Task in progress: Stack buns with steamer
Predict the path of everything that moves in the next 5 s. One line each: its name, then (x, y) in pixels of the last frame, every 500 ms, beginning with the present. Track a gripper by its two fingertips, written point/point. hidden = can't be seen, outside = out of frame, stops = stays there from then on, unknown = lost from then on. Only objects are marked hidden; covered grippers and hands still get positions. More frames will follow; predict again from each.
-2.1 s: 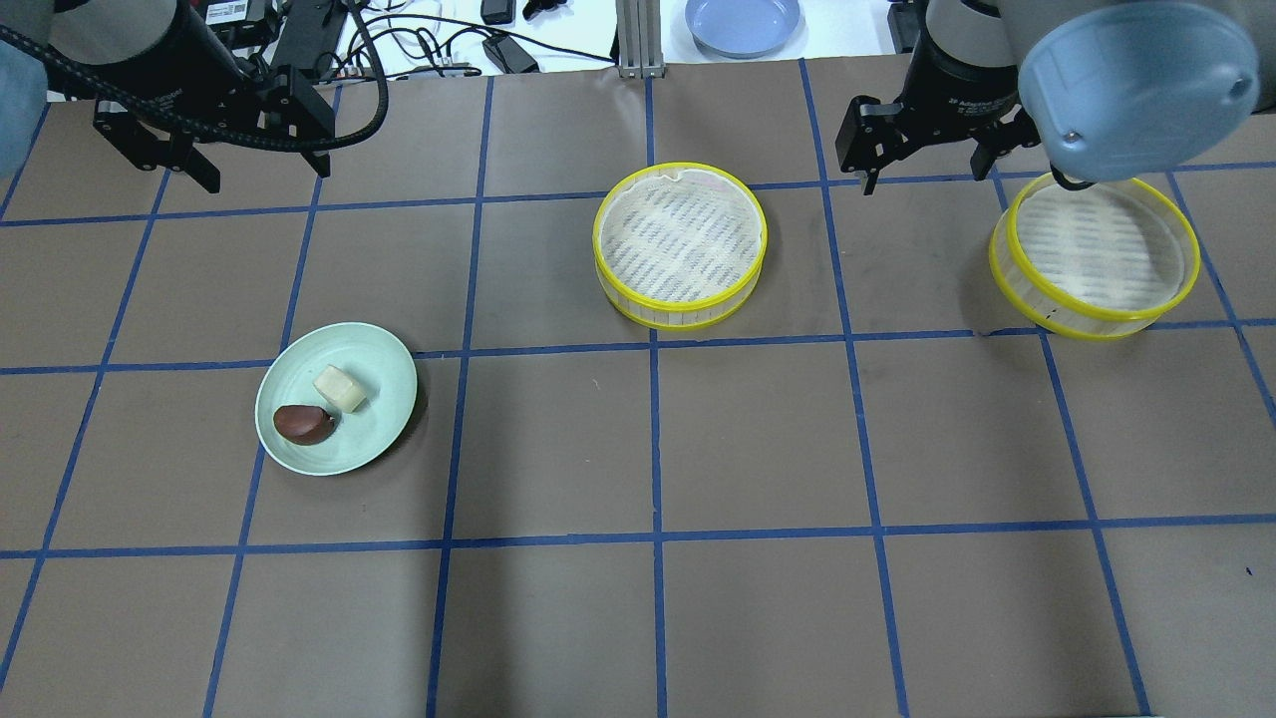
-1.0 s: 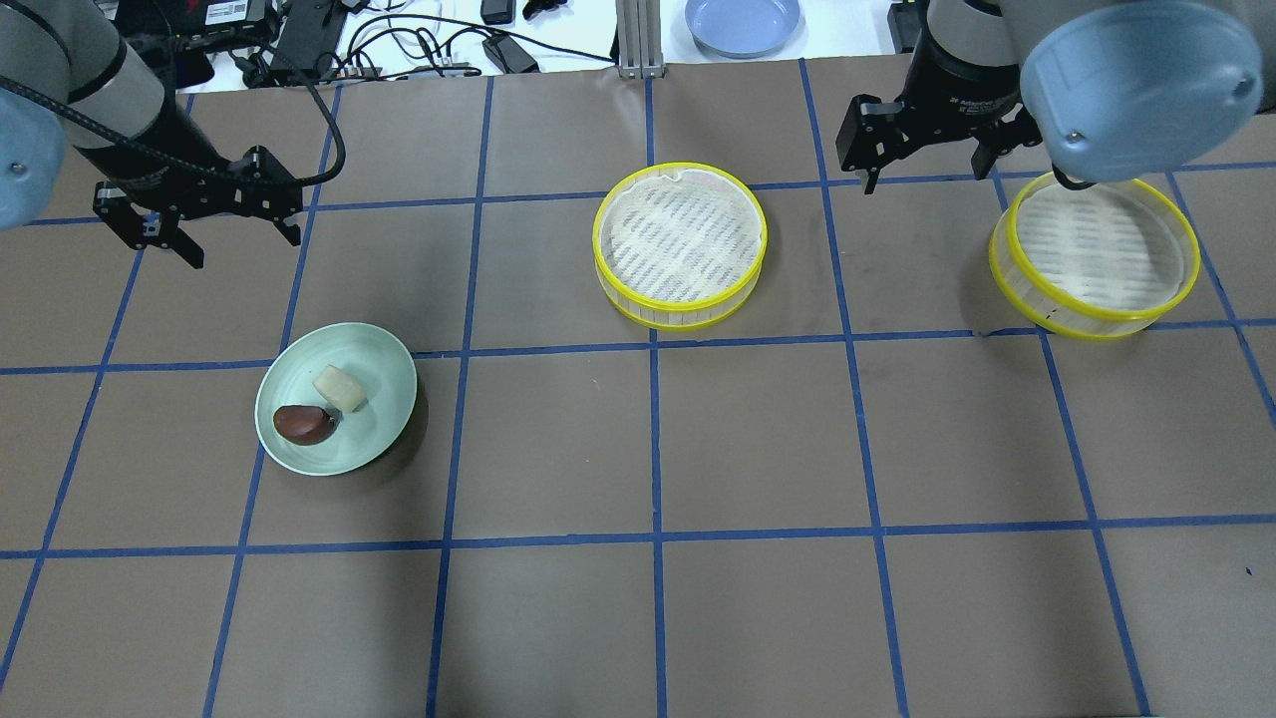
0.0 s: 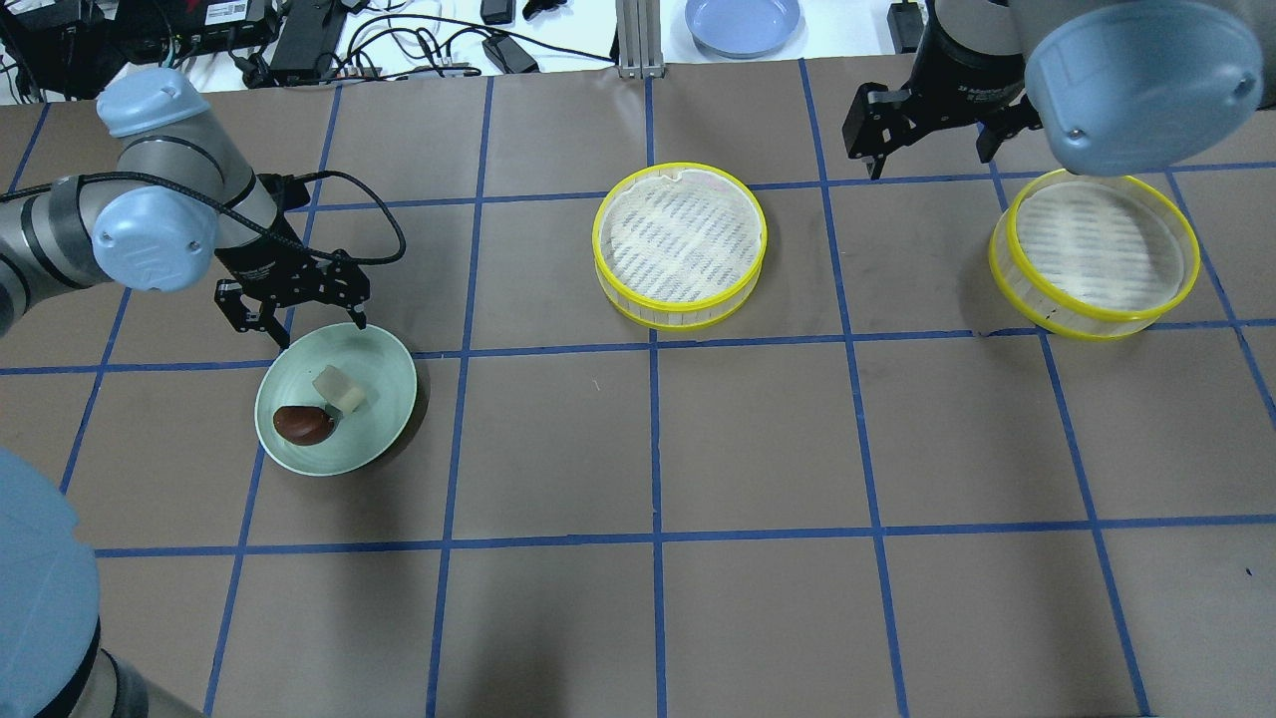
white bun: (341, 389) (342, 389) (346, 389) (344, 366) (358, 289) (516, 192) (601, 187) (639, 217) stops
yellow-rimmed steamer tray: (1093, 253) (1093, 253) (1093, 253) (1093, 253) (1093, 253) (1092, 254) (1092, 250) (1097, 231) (1067, 189) (965, 154) (862, 144)
robot's left gripper: (291, 345)/(361, 326) (304, 374)/(371, 356) (338, 385)/(351, 381) (333, 353)/(334, 352) (366, 258)/(367, 258) (513, 179)/(514, 179) (599, 180)/(600, 179) (631, 214)/(633, 212) (576, 221)/(619, 182) (496, 223)/(551, 180) (363, 290)/(431, 268)
robot's right gripper: (876, 172)/(977, 158) (979, 137)/(1068, 120) (1124, 146)/(1196, 123) (1154, 187)/(1222, 164) (1151, 223)/(1210, 207) (1155, 232)/(1188, 223) (1168, 229)/(1173, 228) (1179, 209)/(1184, 207) (1163, 166)/(1169, 165) (1046, 141)/(1052, 141) (951, 144)/(957, 144)

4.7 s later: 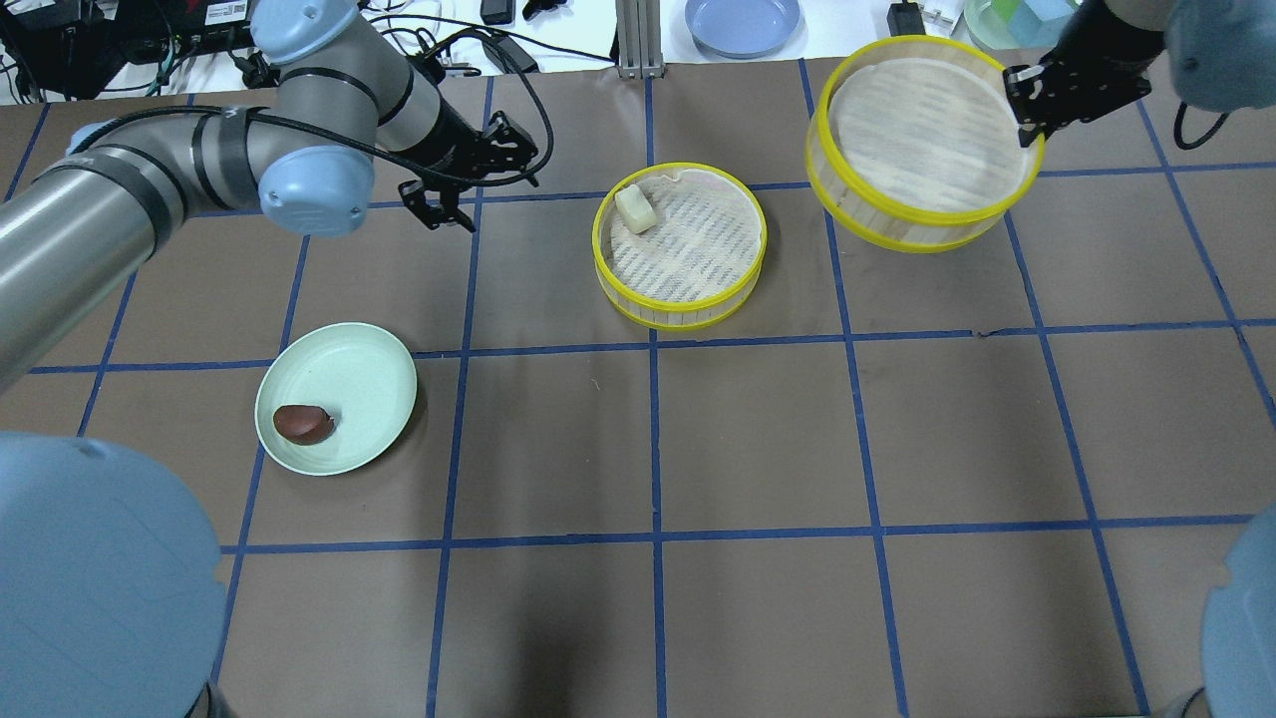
brown bun: (303, 423) (303, 423) (303, 423) (303, 425) (303, 426) (300, 414) (293, 365) (346, 284) (450, 210) (558, 174) (627, 164)
yellow-rimmed steamer tray: (925, 144) (831, 145) (724, 170) (687, 192) (686, 194) (682, 206) (674, 212) stops
robot's left gripper: (444, 236)/(504, 199) (331, 320)/(400, 302) (284, 392)/(355, 379) (282, 430)/(353, 418) (282, 440)/(353, 429) (289, 422)/(326, 417) (287, 370)/(300, 368) (325, 285)/(334, 281) (461, 186)/(468, 180) (599, 145)/(604, 136) (631, 159)/(648, 135)
robot's right gripper: (1003, 140)/(1010, 140) (912, 146)/(919, 147) (798, 195)/(805, 196) (767, 201)/(773, 202) (774, 206)/(780, 207) (771, 217)/(777, 218) (762, 223)/(768, 224) (746, 220)/(786, 227) (776, 171)/(859, 178) (905, 145)/(1007, 143) (930, 157)/(1039, 155)

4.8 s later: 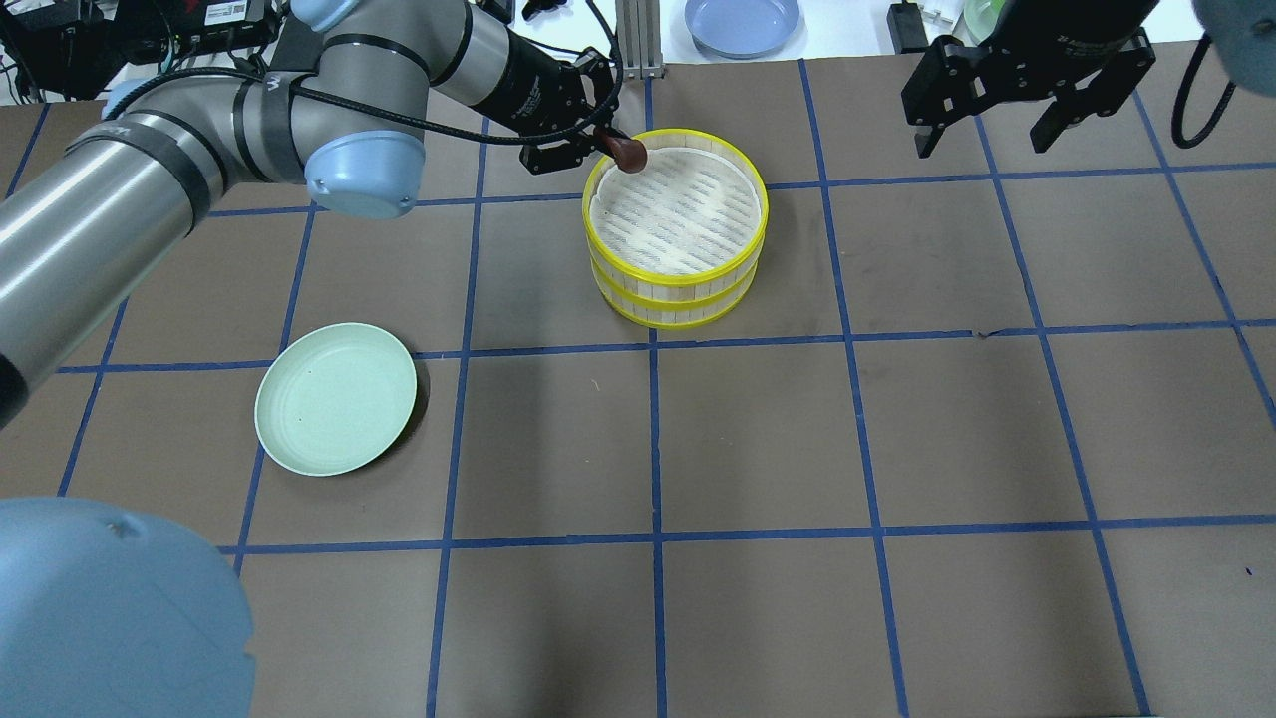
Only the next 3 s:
brown bun: (624, 152) (631, 185) (638, 217) (655, 217) (672, 217) stops
robot's left gripper: (630, 155)/(639, 143) (614, 165)/(654, 108) (543, 163)/(601, 112) (336, 171)/(417, 152) (232, 197)/(331, 186) (250, 214)/(350, 197) (255, 221)/(354, 203)
robot's right gripper: (930, 151)/(1038, 148) (914, 163)/(1024, 164) (892, 164)/(1001, 171) (886, 162)/(994, 167) (882, 167)/(988, 171) (903, 171)/(1011, 171) (907, 169)/(1014, 171)

